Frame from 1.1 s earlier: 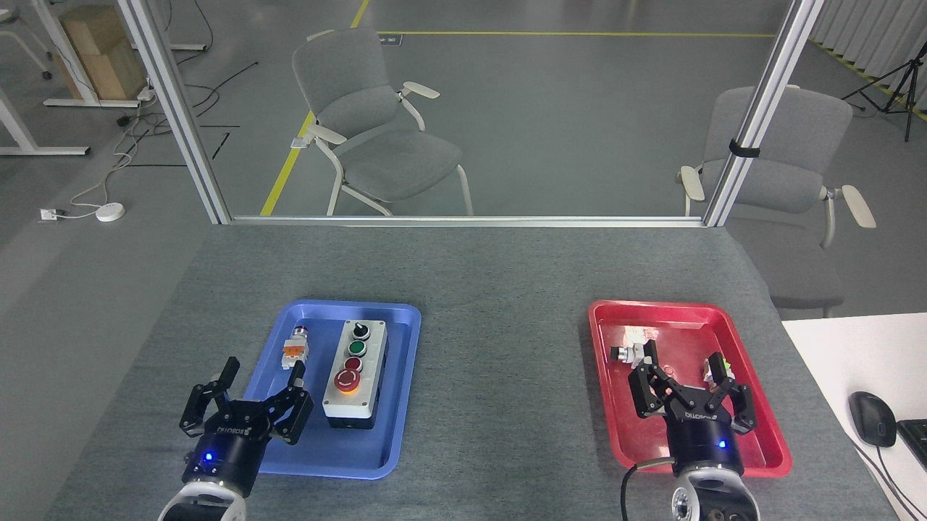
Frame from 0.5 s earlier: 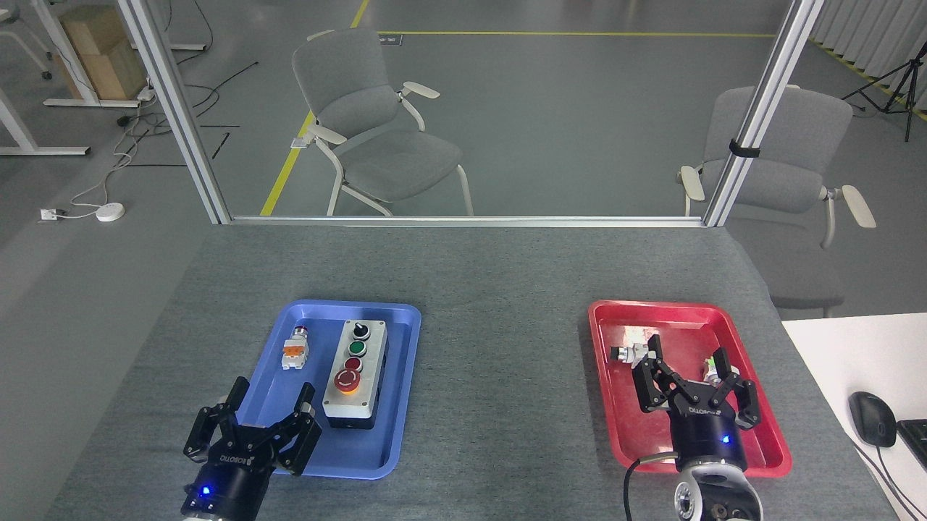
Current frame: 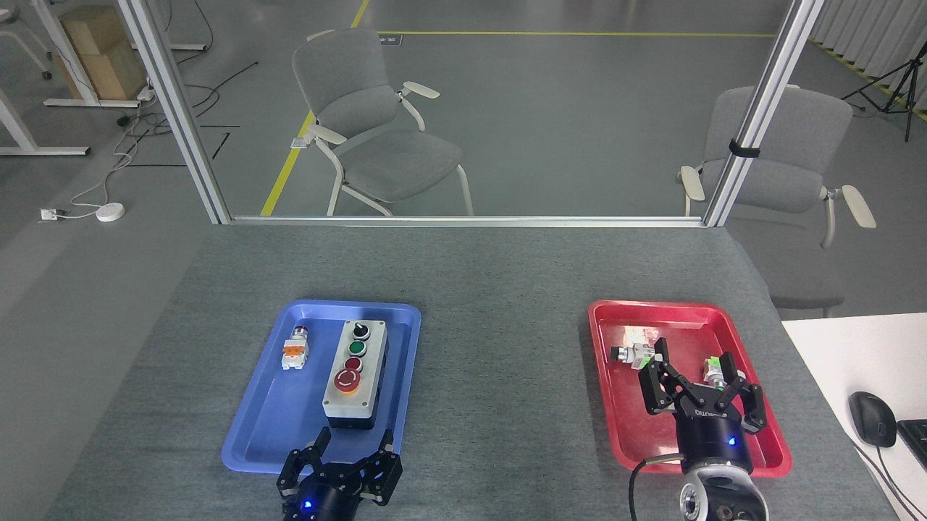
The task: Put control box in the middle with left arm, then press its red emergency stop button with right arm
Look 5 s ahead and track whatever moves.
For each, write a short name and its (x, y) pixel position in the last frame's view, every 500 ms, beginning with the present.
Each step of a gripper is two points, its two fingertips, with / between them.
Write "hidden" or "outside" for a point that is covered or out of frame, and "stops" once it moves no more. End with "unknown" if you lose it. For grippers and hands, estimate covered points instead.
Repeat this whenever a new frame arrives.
grey push-button control box: (355, 372) (355, 372) (355, 369) (353, 365) (356, 362) (370, 355) (421, 345) (501, 379) (515, 390) (510, 395) (503, 399)
robot's left gripper: (327, 432)/(383, 431) (327, 411)/(381, 407) (314, 408)/(368, 405) (311, 393)/(363, 390) (332, 377)/(365, 376) (362, 367)/(362, 367) (401, 358)/(401, 358) (491, 393)/(491, 393) (498, 399)/(505, 403) (473, 397)/(521, 422) (403, 424)/(451, 448)
robot's right gripper: (721, 352)/(662, 341) (721, 353)/(662, 342) (730, 357)/(671, 345) (735, 358)/(675, 345) (735, 359)/(675, 346) (735, 360)/(675, 348) (735, 360)/(675, 347) (735, 361)/(675, 348) (738, 359)/(678, 346) (738, 343)/(678, 332) (648, 299)/(639, 298)

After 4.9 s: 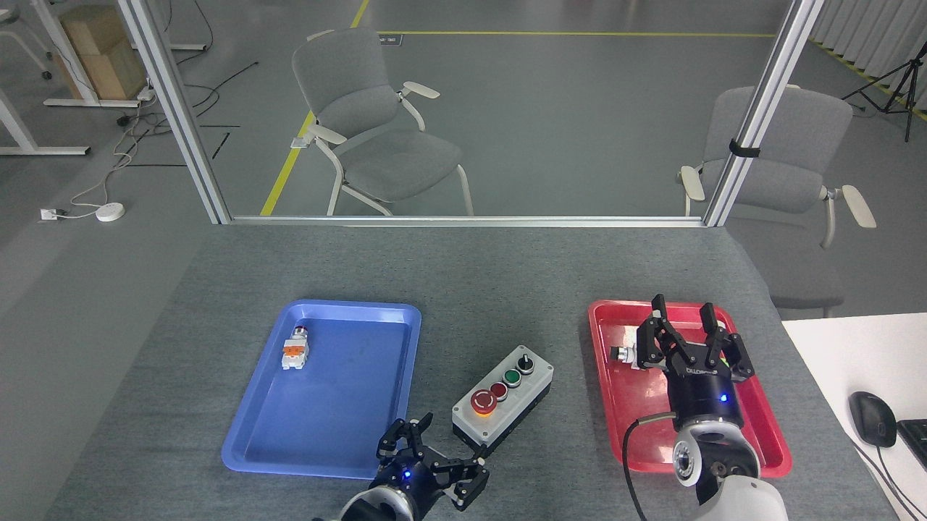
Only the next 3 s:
robot's left gripper: (431, 418)/(480, 444) (303, 392)/(354, 407) (215, 334)/(270, 330) (224, 343)/(279, 335) (228, 347)/(283, 340) (256, 376)/(310, 373) (270, 388)/(323, 386)
robot's right gripper: (688, 300)/(668, 297) (556, 322)/(556, 322) (504, 356)/(504, 356) (468, 377)/(468, 377) (466, 389)/(457, 393) (571, 299)/(519, 300) (679, 364)/(622, 355)

